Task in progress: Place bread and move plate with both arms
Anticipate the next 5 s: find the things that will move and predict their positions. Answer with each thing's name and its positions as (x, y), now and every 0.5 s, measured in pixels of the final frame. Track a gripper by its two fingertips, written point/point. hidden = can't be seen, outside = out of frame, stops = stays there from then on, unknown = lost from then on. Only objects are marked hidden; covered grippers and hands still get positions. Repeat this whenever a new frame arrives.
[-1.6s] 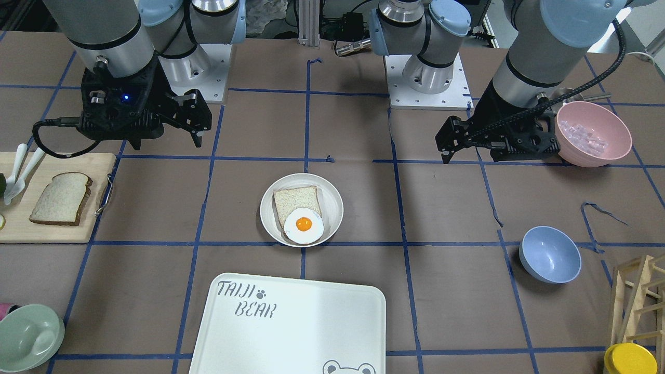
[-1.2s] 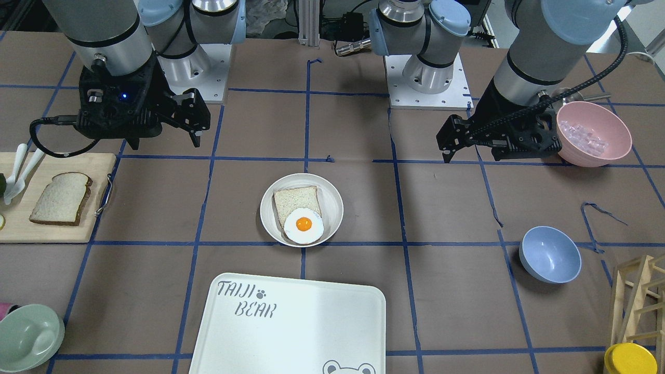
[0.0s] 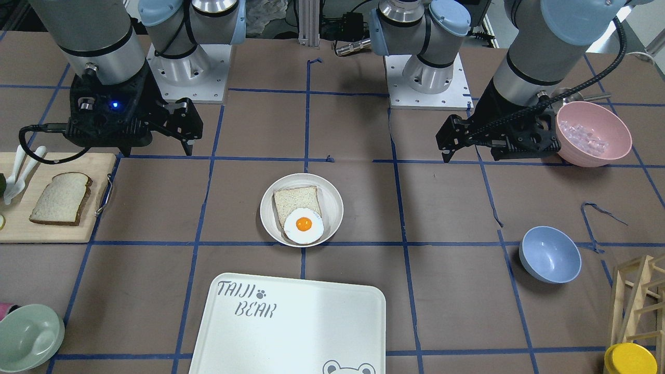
robot's right gripper: (189, 151)/(133, 152) (189, 151)/(133, 151) (187, 149)/(131, 149) (187, 151)/(131, 151) (180, 154)/(125, 154) (134, 173)/(81, 165) (99, 199)/(53, 190) (106, 202)/(71, 197) (97, 198)/(72, 193) (95, 197)/(74, 193) (90, 195)/(79, 193)

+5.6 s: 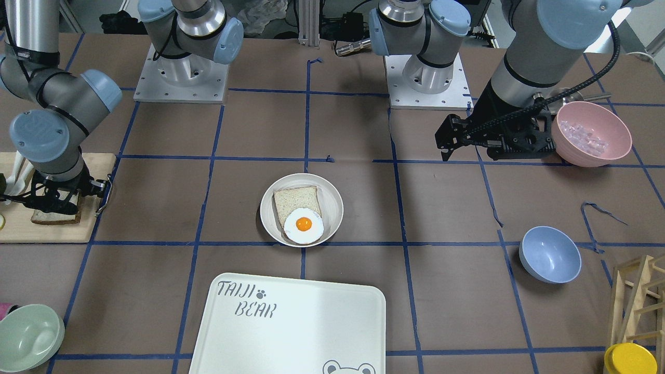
brown-crusted bread slice: (61, 198) (60, 200) (59, 202) (66, 205) (78, 209) (112, 211) (180, 211) (248, 212) (285, 212) (294, 211) (303, 211)
robot's right gripper: (86, 194)/(80, 193) (82, 191)/(77, 191) (81, 187)/(77, 186) (72, 184)/(68, 183) (73, 180)/(68, 179) (130, 193)/(125, 192) (254, 182)/(249, 181) (291, 183)/(287, 182) (303, 190)/(299, 189) (315, 196)/(294, 193) (276, 208)/(232, 207)

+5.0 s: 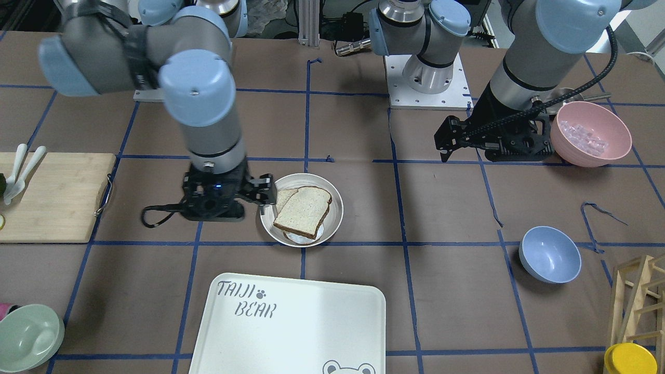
robot's left gripper: (490, 158)/(444, 158) (487, 159)/(442, 160) (481, 174)/(438, 175) (450, 207)/(410, 206) (405, 218)/(367, 215) (377, 225)/(345, 219) (363, 226)/(346, 222) (358, 224)/(341, 220) (351, 217)/(335, 213) (343, 215)/(337, 213) (342, 216)/(340, 216)
robot's right gripper: (268, 209)/(222, 208) (166, 215)/(112, 213) (148, 201)/(92, 197) (159, 193)/(103, 188) (161, 191)/(104, 187) (161, 192)/(104, 187) (160, 194)/(104, 189) (160, 195)/(103, 191) (160, 194)/(104, 190) stops

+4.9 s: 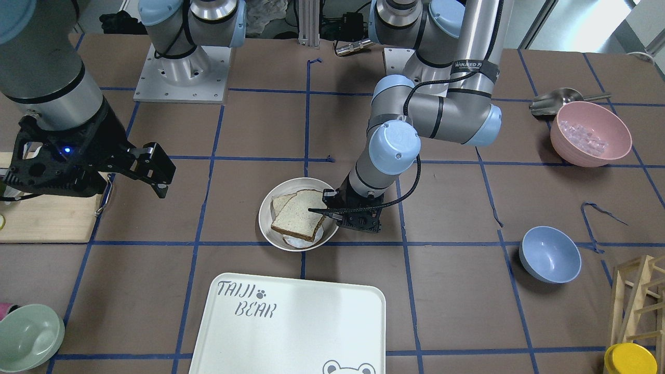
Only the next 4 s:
brown-crusted bread slice: (300, 215) (307, 220) (305, 260) (302, 306) (298, 341) (296, 350) stops
round white plate: (300, 214) (305, 220) (304, 259) (302, 303) (296, 337) (293, 345) stops
pale bread slice: (295, 212) (299, 219) (297, 258) (293, 303) (287, 339) (285, 348) stops
fried egg: (302, 230) (310, 238) (311, 280) (311, 328) (308, 362) (307, 369) stops
robot's left gripper: (342, 216)/(340, 215) (348, 217)/(347, 217) (359, 252)/(357, 251) (353, 311)/(351, 311) (347, 340)/(346, 340) (356, 338)/(333, 341) (404, 319)/(363, 325) (455, 266)/(410, 272) (458, 204)/(414, 206)
robot's right gripper: (164, 193)/(108, 189) (166, 193)/(110, 189) (182, 190)/(126, 188) (198, 187)/(142, 187) (200, 186)/(143, 185) (193, 188)/(136, 187) (185, 189)/(127, 187) (157, 170)/(95, 168) (180, 144)/(121, 147)

